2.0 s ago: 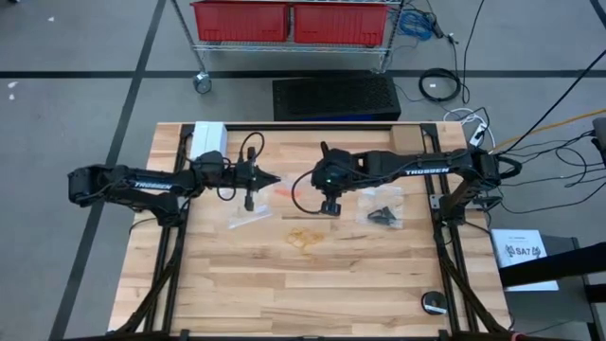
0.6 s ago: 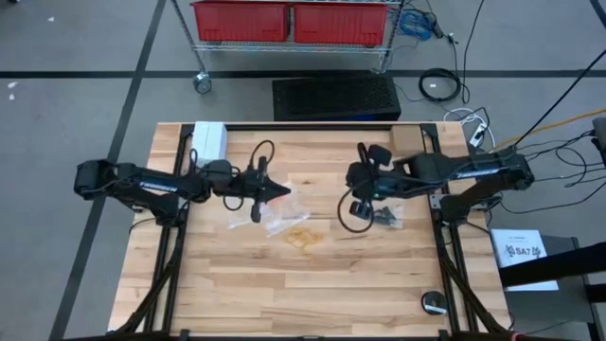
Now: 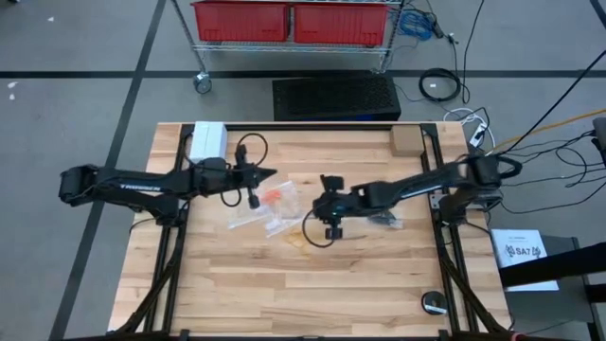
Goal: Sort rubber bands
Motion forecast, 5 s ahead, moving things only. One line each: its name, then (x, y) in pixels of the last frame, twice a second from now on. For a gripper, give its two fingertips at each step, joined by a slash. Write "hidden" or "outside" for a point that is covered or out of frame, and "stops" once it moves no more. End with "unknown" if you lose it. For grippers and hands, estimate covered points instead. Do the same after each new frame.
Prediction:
clear zip bag with orange rubber bands: (282, 208) (282, 207) (284, 204) (301, 206) (312, 210) (311, 209) (310, 209) (316, 203) (324, 195) stops
robot's left gripper: (276, 171)/(276, 171) (273, 172)/(273, 172) (273, 172)/(273, 172) (273, 172)/(273, 172) (274, 174)/(274, 174) (274, 173)/(274, 173) (269, 162)/(269, 162) (268, 160)/(268, 160) (261, 177)/(261, 177) (250, 216)/(250, 216) (251, 222)/(252, 226)
robot's right gripper: (317, 212)/(318, 205) (308, 221)/(307, 210) (307, 216)/(307, 215) (310, 213)/(310, 213) (327, 197)/(327, 197) (343, 171)/(343, 171) (328, 208)/(328, 207) (338, 206)/(338, 206) (343, 185)/(343, 185) stops

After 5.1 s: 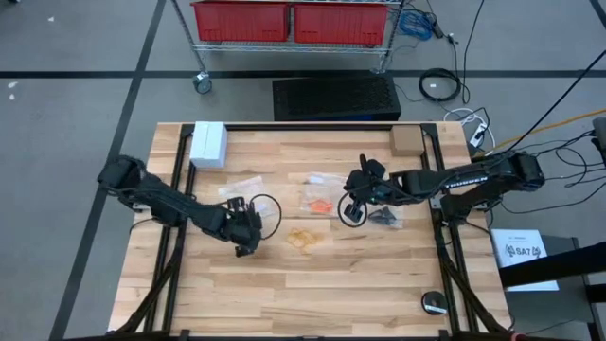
empty clear zip bag: (245, 203) (245, 200) (263, 201) (281, 204) (289, 205) (288, 206) (284, 207) (283, 208) stops
robot's left gripper: (250, 220)/(251, 226) (251, 211)/(253, 216) (264, 214)/(264, 214) (281, 211)/(281, 211) (284, 208)/(284, 208) (285, 203)/(285, 203) (275, 196)/(276, 197) (263, 199)/(263, 201) (262, 205)/(262, 207) (262, 204)/(263, 214) (261, 200)/(261, 206)
robot's right gripper: (344, 188)/(344, 188) (341, 192)/(341, 192) (312, 210)/(312, 207) (298, 222)/(298, 210) (295, 213)/(296, 205) (294, 205)/(294, 205) (296, 205)/(296, 205) (297, 195)/(297, 195) (301, 196)/(301, 196) stops

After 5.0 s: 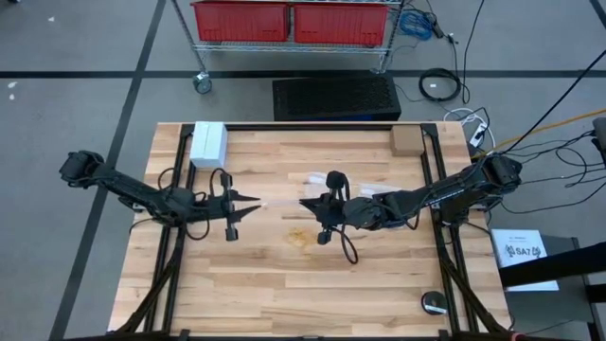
empty clear zip bag: (280, 211) (280, 211) (283, 216) (288, 218) (289, 218) (290, 217) (292, 217) (294, 218) (295, 218) stops
robot's left gripper: (261, 200)/(261, 206) (262, 203)/(262, 203) (266, 211)/(266, 212) (275, 212)/(275, 212) (277, 212)/(277, 212) (275, 208)/(275, 208) (279, 208)/(279, 215) (290, 206)/(290, 213) (290, 209)/(290, 209) stops
robot's right gripper: (300, 200)/(300, 200) (300, 200)/(300, 200) (292, 211)/(293, 202) (280, 214)/(281, 206) (277, 213)/(277, 210) (290, 207)/(290, 206) (287, 209)/(287, 209) (287, 213)/(287, 212) (288, 211)/(289, 207) (291, 213)/(291, 207) (294, 209)/(295, 208)

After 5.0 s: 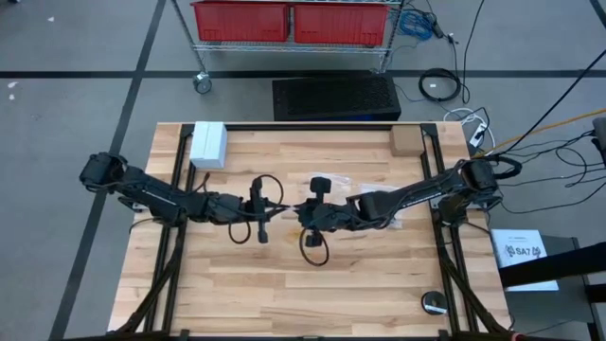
empty clear zip bag: (299, 216) (301, 214) (298, 211) (298, 210) (296, 211) (295, 212) (295, 212) (293, 210) (291, 208) (287, 217) (285, 224)
robot's left gripper: (289, 206)/(289, 206) (288, 205)/(288, 205) (281, 201)/(281, 201) (281, 200)/(281, 200) (280, 199)/(280, 199) (281, 200)/(281, 200) (281, 200)/(281, 200) (280, 199)/(280, 199) (280, 197)/(280, 197) (280, 197)/(280, 197) (283, 215)/(282, 222)
robot's right gripper: (294, 209)/(295, 208) (306, 210)/(306, 209) (321, 209)/(321, 208) (324, 203)/(324, 201) (308, 212)/(310, 205) (299, 214)/(299, 214) (296, 209)/(296, 209) (296, 215)/(296, 211) (287, 208)/(292, 195) (290, 201)/(290, 201) (295, 211)/(295, 211)

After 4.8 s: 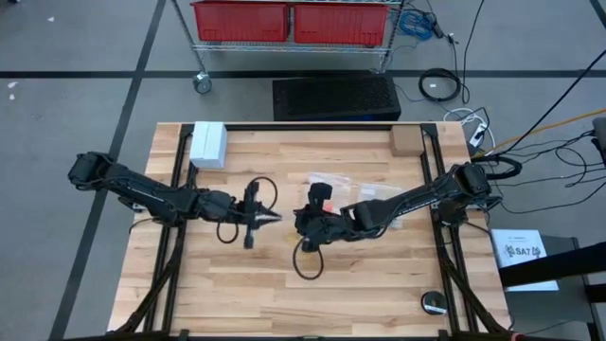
robot's right gripper: (295, 208)/(295, 208) (296, 211)/(296, 211) (297, 211)/(297, 211) (296, 213)/(296, 213) (297, 212)/(298, 211) (304, 220)/(304, 215) (306, 207)/(306, 207) (305, 210)/(305, 210) (304, 209)/(304, 209) (305, 213)/(305, 213) (303, 216)/(303, 216)

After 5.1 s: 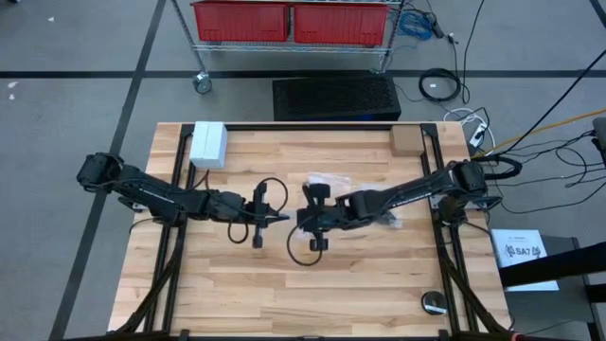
empty clear zip bag: (295, 225) (295, 226) (294, 227) (293, 228) (292, 229) (292, 229) (288, 232) (284, 236) (280, 239) (280, 238) (286, 236)
robot's right gripper: (302, 217)/(302, 217) (301, 211)/(301, 211) (299, 216)/(299, 215) (297, 215)/(298, 208) (295, 222)/(295, 222) (293, 221)/(293, 221) (291, 230)/(291, 230) (284, 228)/(284, 228) (283, 232)/(283, 232) (279, 235)/(280, 226) (288, 232)/(290, 222)

